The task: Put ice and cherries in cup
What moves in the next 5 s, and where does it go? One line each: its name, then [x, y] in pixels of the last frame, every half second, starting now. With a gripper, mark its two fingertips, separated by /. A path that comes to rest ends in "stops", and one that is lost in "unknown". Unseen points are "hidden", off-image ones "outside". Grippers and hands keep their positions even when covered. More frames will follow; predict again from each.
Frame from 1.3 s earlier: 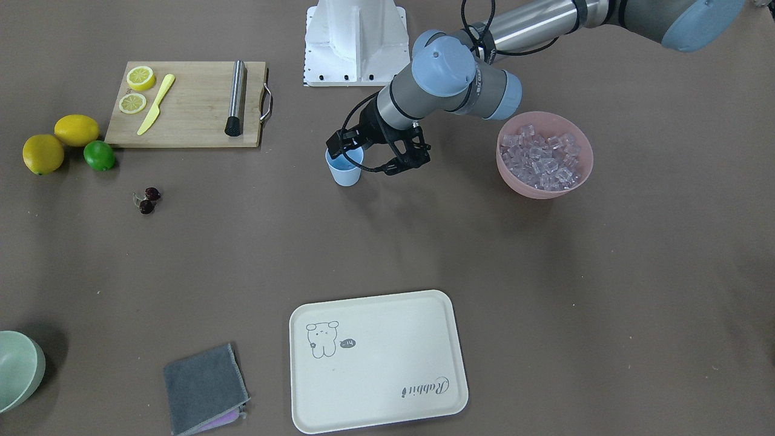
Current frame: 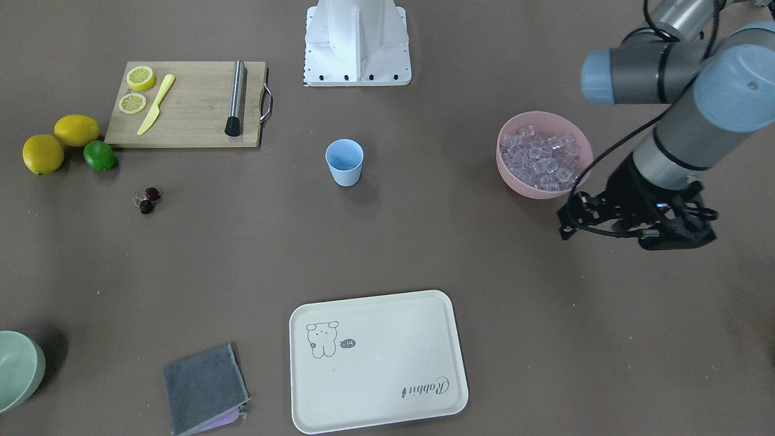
pair of dark cherries: [148, 200] hidden hidden hidden hidden [148, 200] [148, 200] [148, 200] [163, 199] [179, 199] [225, 188]
robot's left gripper: [611, 232]/[562, 234] [727, 228]/[674, 221] [739, 224]/[687, 216] [738, 225]/[687, 217] [737, 225]/[685, 217] [734, 225]/[683, 217] stops
robot's right gripper: outside [35, 208]/outside [130, 215]/[82, 216] [166, 211]/[122, 212] [168, 203]/[125, 203] [173, 197]/[136, 197] [169, 191]/[142, 191] [164, 190]/[150, 190] [161, 191]/[155, 191] [177, 192]/[170, 192] [230, 177]/[225, 177]

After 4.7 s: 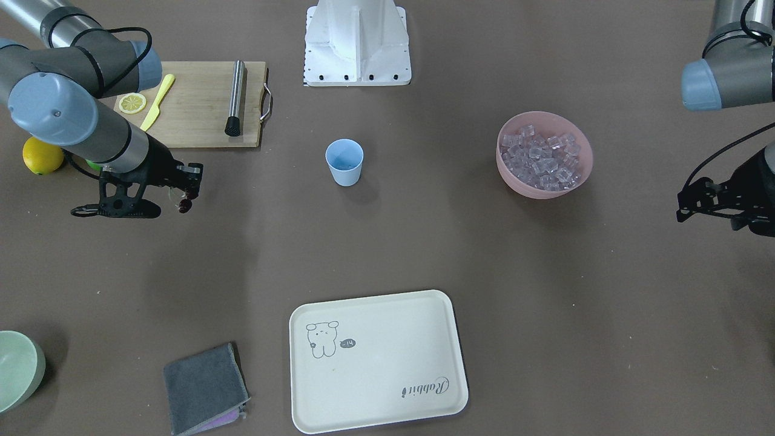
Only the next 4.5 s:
pair of dark cherries: [185, 199] [248, 182] [299, 169] [325, 161] [350, 154] [349, 157] stops
robot's left gripper: [731, 226]/[680, 217] [727, 225]/[677, 217] [726, 225]/[676, 217] [724, 225]/[675, 217] [724, 226]/[675, 218] [724, 226]/[674, 218] [745, 222]/[696, 217] outside/[773, 212] outside outside
robot's right gripper: [197, 189]/[190, 189] [251, 170]/[246, 171] [323, 153]/[319, 154] [356, 139]/[352, 140] [357, 136]/[347, 138] [360, 146]/[321, 153] [289, 199]/[248, 199] [175, 219]/[133, 217] [6, 208]/outside outside

